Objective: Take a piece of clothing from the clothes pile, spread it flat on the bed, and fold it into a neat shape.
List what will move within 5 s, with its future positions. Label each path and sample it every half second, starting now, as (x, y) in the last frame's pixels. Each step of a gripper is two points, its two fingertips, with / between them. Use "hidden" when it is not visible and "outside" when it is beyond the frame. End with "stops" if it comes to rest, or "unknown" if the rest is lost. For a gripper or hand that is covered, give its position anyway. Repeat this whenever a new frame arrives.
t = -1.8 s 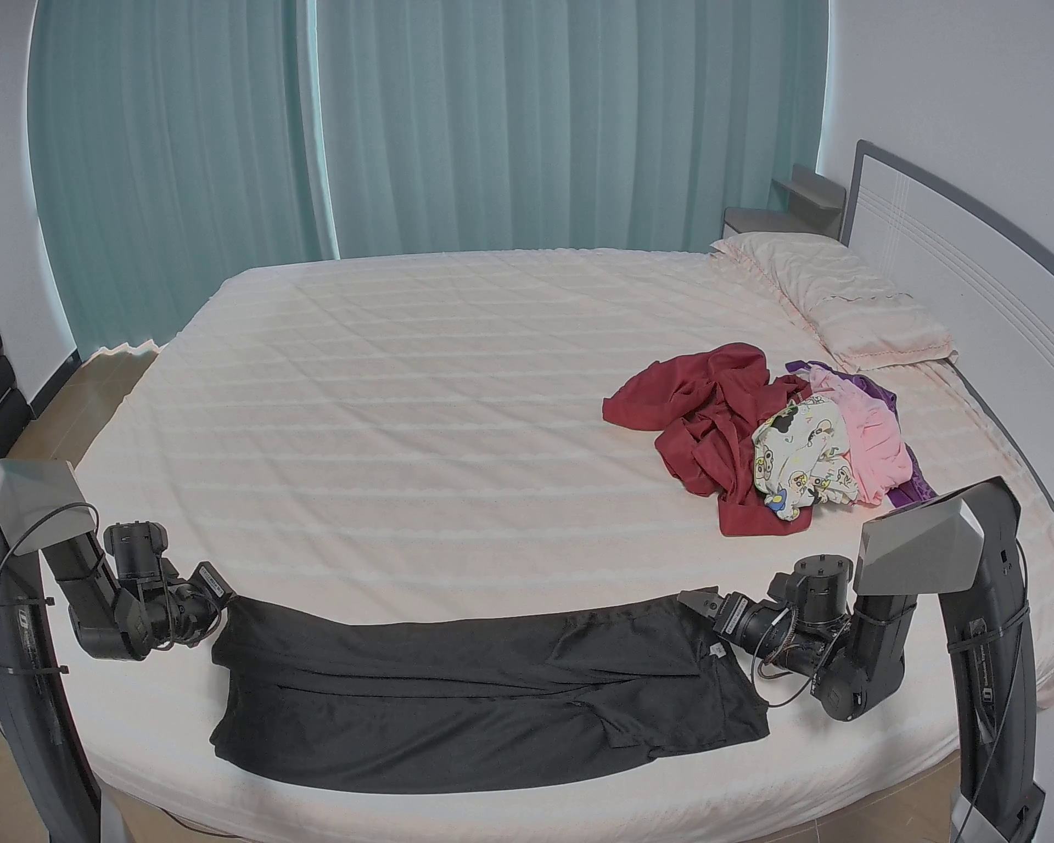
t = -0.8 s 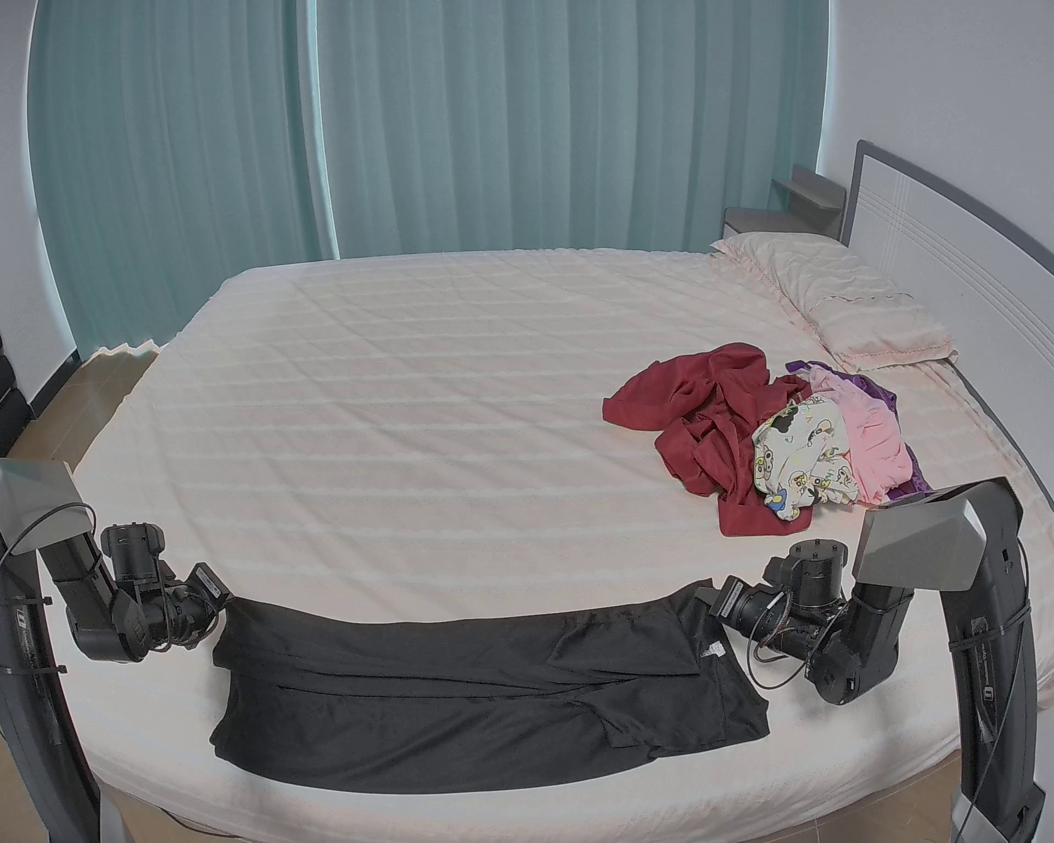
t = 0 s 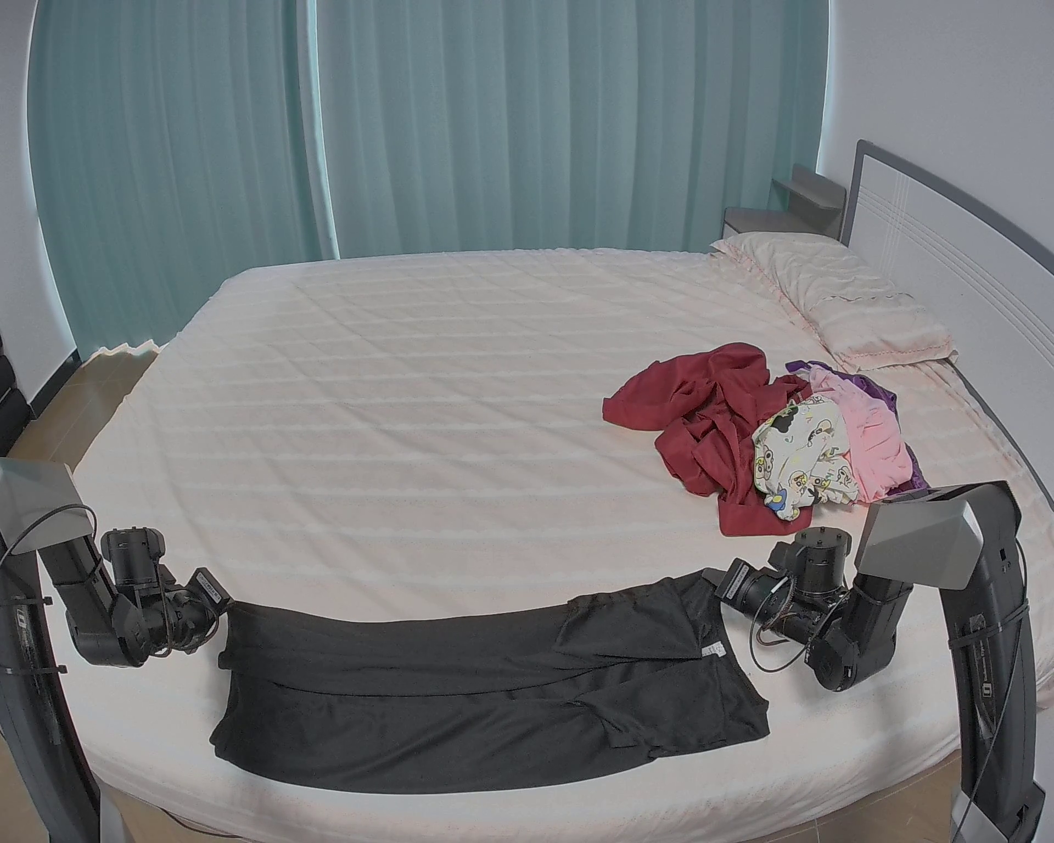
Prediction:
robot's left gripper: (230, 604)/(232, 601) (217, 626)/(248, 581) (210, 619)/(234, 567) stops
robot's right gripper: (708, 570)/(710, 572) (694, 558)/(734, 586) (678, 598)/(719, 622) (663, 625)/(709, 640) (692, 639)/(695, 640) (707, 642)/(709, 643) (695, 627)/(742, 640) (671, 574)/(719, 590) (643, 589)/(692, 602) (651, 594)/(701, 606) (679, 596)/(683, 597)

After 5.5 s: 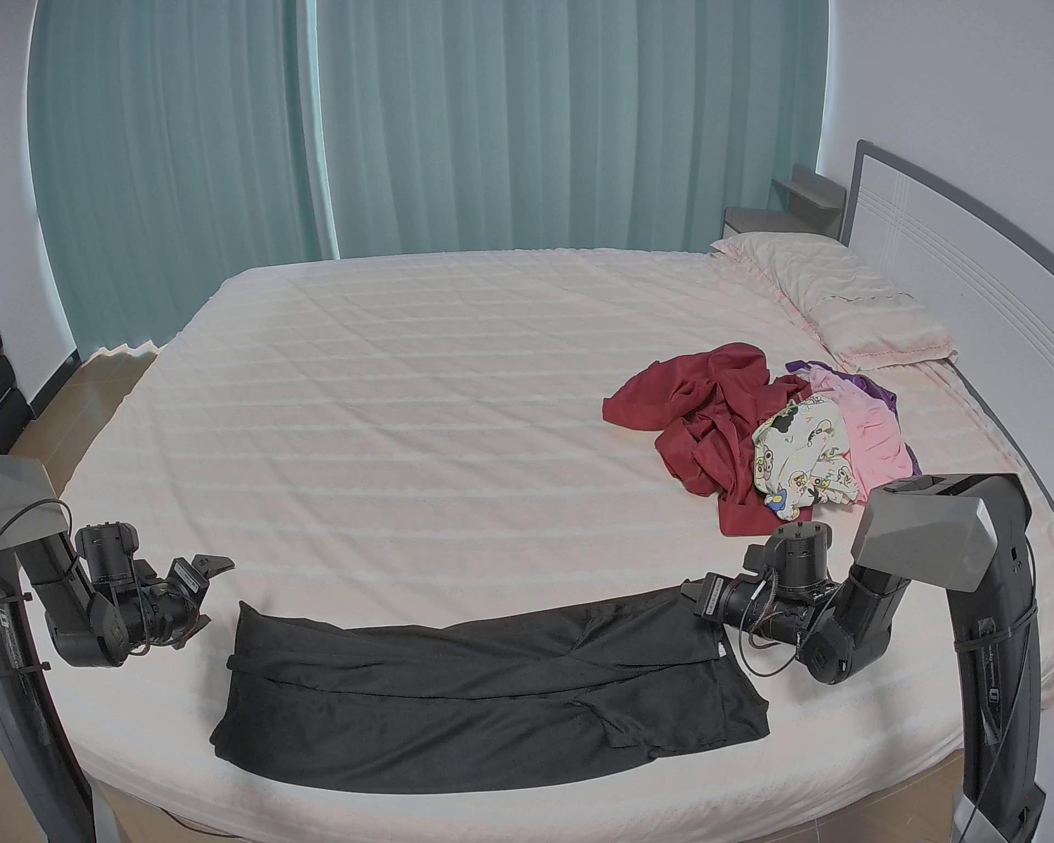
black trousers: (487, 693) (487, 693) (487, 693) (487, 693) (487, 693) (487, 693) (487, 693) (487, 693) (487, 693) (487, 683) (487, 667)
robot's right gripper: (686, 586)/(688, 586) (662, 570)/(712, 584) (588, 578)/(652, 580) (568, 602)/(633, 589) (590, 594)/(594, 593) (588, 587)/(596, 586) (559, 603)/(625, 589) (584, 599)/(588, 598) (567, 599)/(592, 594) (582, 572)/(649, 575) (643, 591)/(704, 612)

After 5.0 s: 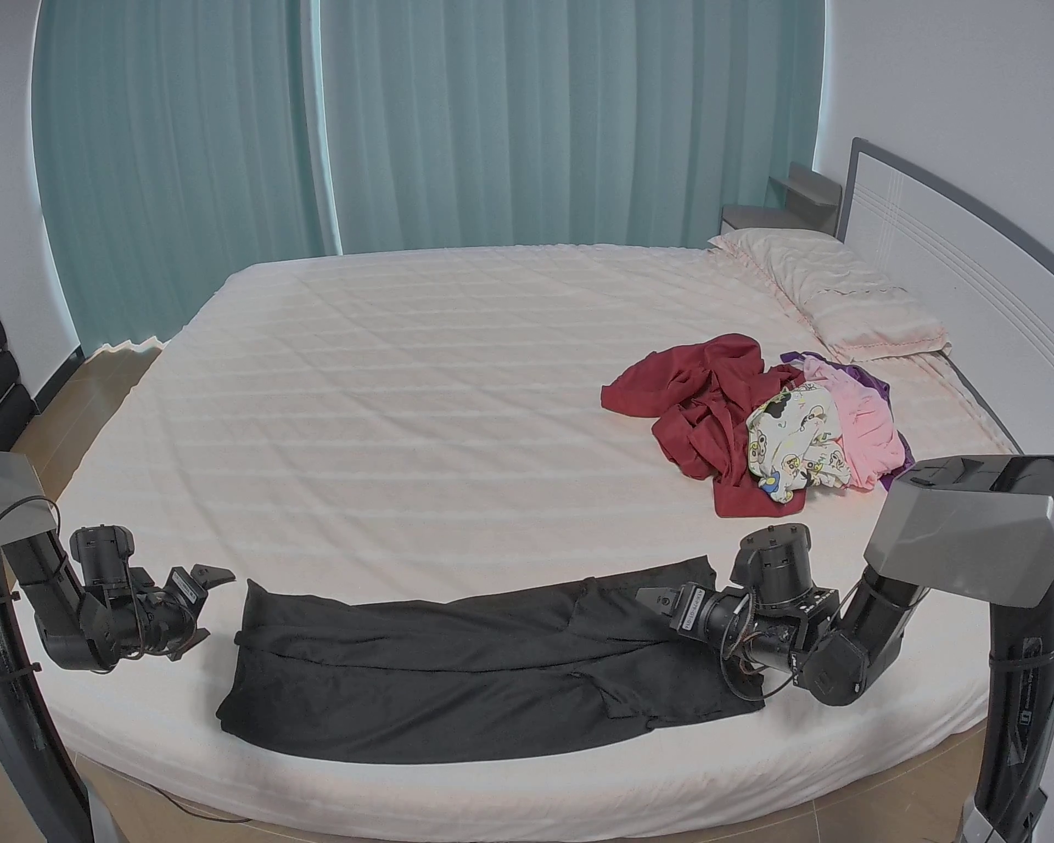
black trousers: (487, 667) (487, 642) stops
robot's left gripper: (207, 630)/(233, 576) (211, 704)/(262, 677) (231, 708)/(254, 697) (233, 722)/(236, 721) (201, 726)/(254, 709) (187, 629)/(238, 593) (229, 605)/(269, 558) (248, 589)/(264, 569) (243, 580)/(246, 578) stops
robot's right gripper: (643, 591)/(704, 612) (662, 603)/(718, 630) (664, 612)/(720, 638) (668, 611)/(724, 636) (668, 612)/(724, 637) (666, 616)/(723, 640) (660, 625)/(716, 648) (658, 627)/(715, 650) (659, 629)/(715, 651) (660, 611)/(715, 635) (674, 574)/(724, 602)

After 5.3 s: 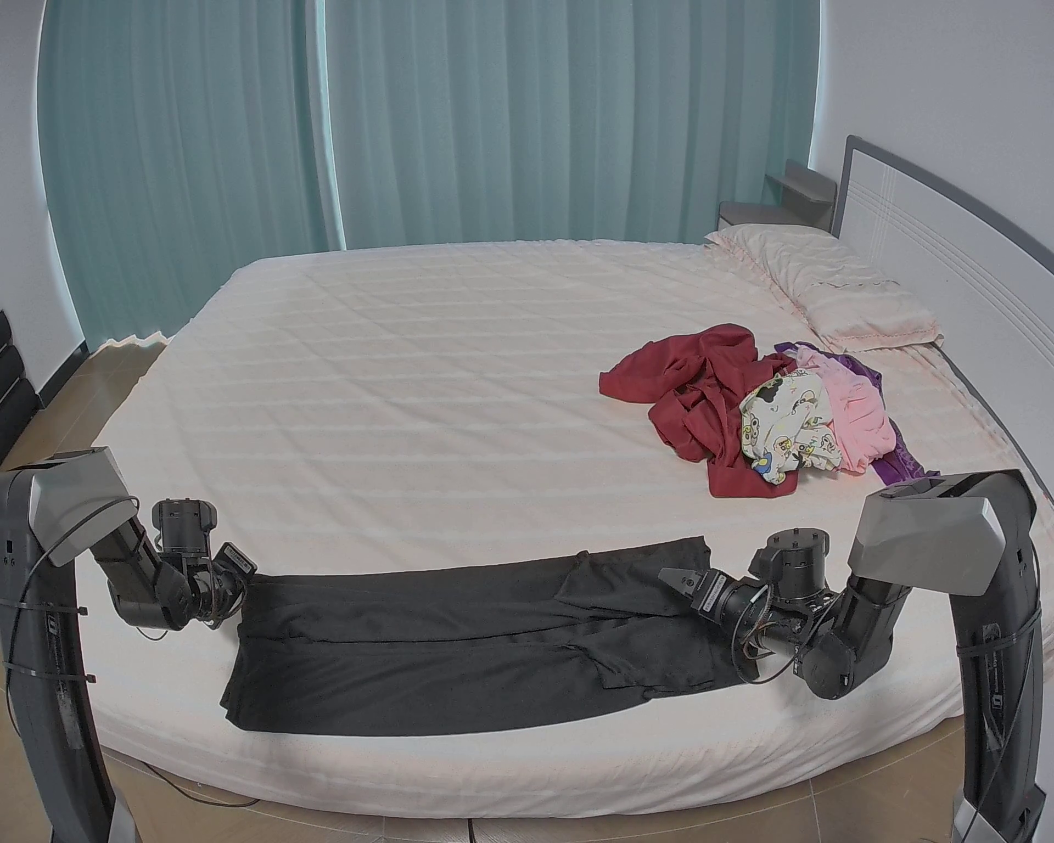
black trousers: (483, 642) (483, 642) (483, 642) (483, 642) (483, 642) (483, 642) (483, 642) (482, 642) (481, 642) (455, 641) (403, 645)
robot's left gripper: (240, 583)/(242, 581) (241, 585)/(243, 582) (241, 587)/(243, 582) (221, 608)/(254, 558) (217, 614)/(261, 581) (223, 626)/(275, 611) (239, 635)/(291, 621) (266, 638)/(289, 633) (268, 632)/(273, 631) (226, 620)/(230, 618) (142, 600)/(145, 597)
robot's right gripper: (665, 572)/(713, 599) (689, 596)/(691, 598) (692, 596)/(695, 598) (680, 575)/(729, 603) (695, 576)/(742, 604) (685, 604)/(733, 628) stops

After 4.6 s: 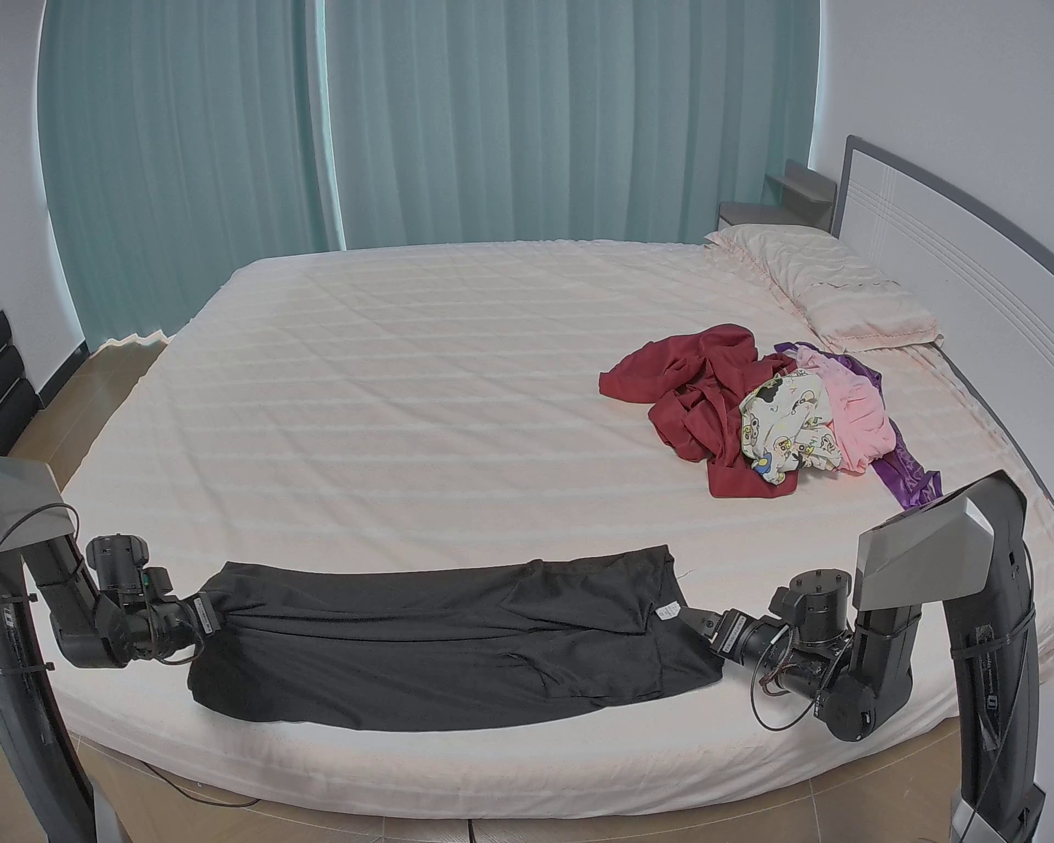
black trousers: (448, 641) (396, 646) (366, 649) (395, 650) (438, 652) (457, 652) (459, 648) (459, 635) (459, 622) (489, 621) (536, 627)
robot's left gripper: (216, 619)/(220, 617) (129, 596)/(132, 593) (157, 592)/(161, 589) (281, 597)/(288, 594) (435, 596)/(442, 594) (509, 583)/(517, 580) (487, 603)/(565, 563) (410, 655)/(477, 602) (340, 685)/(387, 617) (316, 658)/(351, 584) (311, 658)/(343, 586)
robot's right gripper: (684, 609)/(733, 633) (684, 609)/(733, 632) (684, 608)/(733, 632) (683, 608)/(732, 632) (681, 610)/(730, 633) (681, 610)/(730, 632) (681, 611)/(730, 634) (679, 614)/(728, 636) (674, 615)/(724, 637) (662, 578)/(712, 602) (574, 567)/(636, 588)

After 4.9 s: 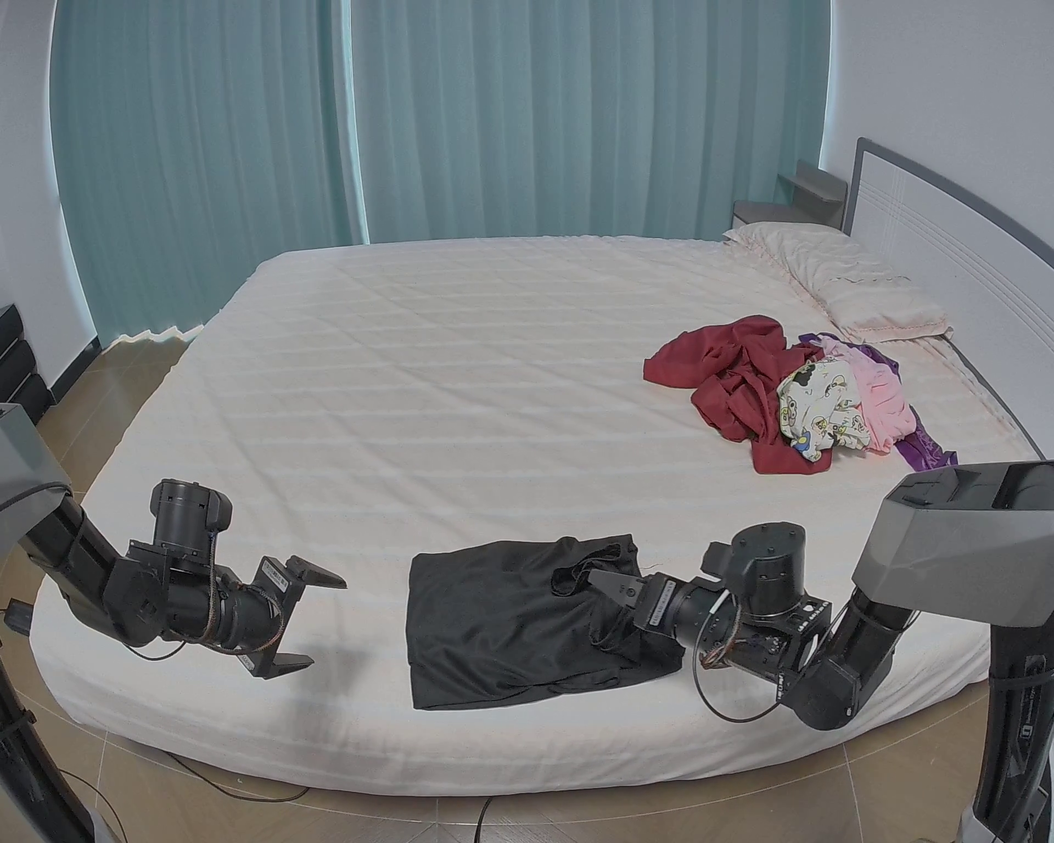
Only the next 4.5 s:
black trousers: (532, 622) (552, 644) (560, 667) stops
robot's left gripper: (311, 658)/(343, 585) (311, 658)/(340, 586) (312, 663)/(342, 592) (313, 664)/(343, 594) (312, 665)/(342, 595) (312, 667)/(344, 599) (313, 668)/(347, 602) stops
robot's right gripper: (597, 572)/(657, 593) (535, 563)/(601, 583) (535, 627)/(606, 639) (567, 590)/(633, 607) (624, 550)/(681, 580) (652, 602)/(712, 619) (627, 646)/(694, 639) (668, 663)/(672, 663) (716, 666)/(719, 665) (707, 679)/(769, 665)

